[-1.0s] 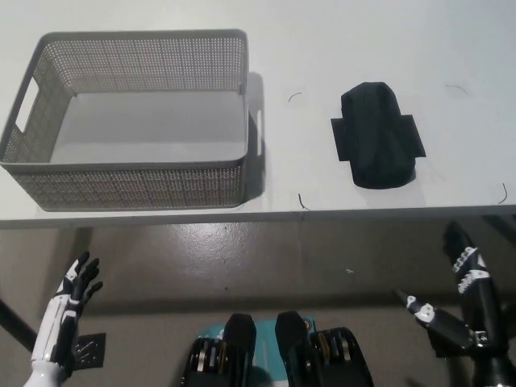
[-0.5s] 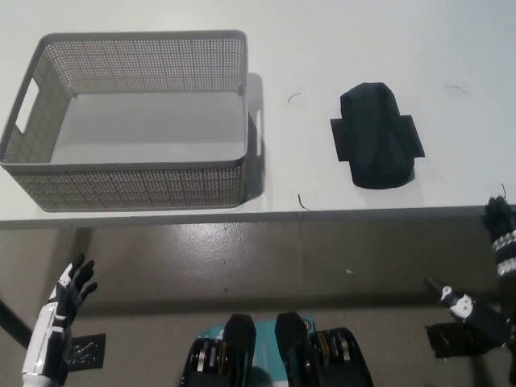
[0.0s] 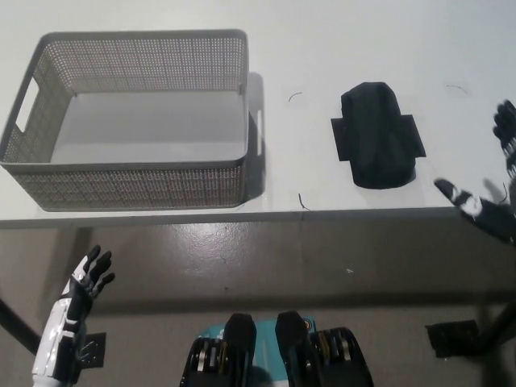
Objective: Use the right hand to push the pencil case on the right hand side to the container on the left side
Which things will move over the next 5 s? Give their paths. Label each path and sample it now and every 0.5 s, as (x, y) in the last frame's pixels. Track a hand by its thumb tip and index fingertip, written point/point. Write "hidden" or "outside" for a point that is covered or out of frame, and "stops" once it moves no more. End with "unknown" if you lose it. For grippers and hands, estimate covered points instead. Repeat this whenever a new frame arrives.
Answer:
black pencil case: (377, 135) (377, 135) (377, 135) (377, 135) (367, 137) (315, 145) (275, 152) (271, 152) (279, 151) stops
left robot hand: (78, 293)/(98, 247) (83, 301)/(104, 256) (89, 306)/(110, 259) (92, 320)/(115, 272) (90, 322)/(114, 266) (95, 322)/(120, 264) (95, 324)/(120, 266) (93, 325)/(119, 264) (94, 328)/(120, 267) (98, 329)/(124, 267) (96, 323)/(123, 263)
right robot hand: (435, 182)/(507, 101) (408, 115)/(465, 56) (385, 98)/(422, 52) (363, 105)/(397, 73) (347, 111)/(386, 80) (300, 118)/(336, 88) (259, 120)/(297, 94) (254, 118)/(291, 94) (276, 115)/(320, 78) (318, 75)/(376, 18) (332, 168)/(393, 102)

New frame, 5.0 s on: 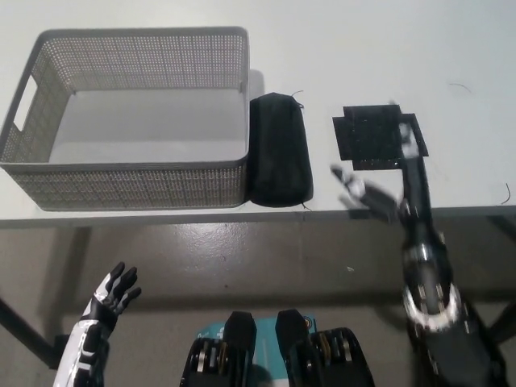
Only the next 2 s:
left robot hand: (96, 323)/(123, 263) (69, 278)/(95, 219) (72, 264)/(95, 212) (62, 266)/(82, 222) (45, 273)/(64, 232)
right robot hand: (332, 168)/(393, 102) (400, 286)/(468, 217) (401, 298)/(461, 228) (400, 302)/(459, 233) (402, 302)/(461, 235)

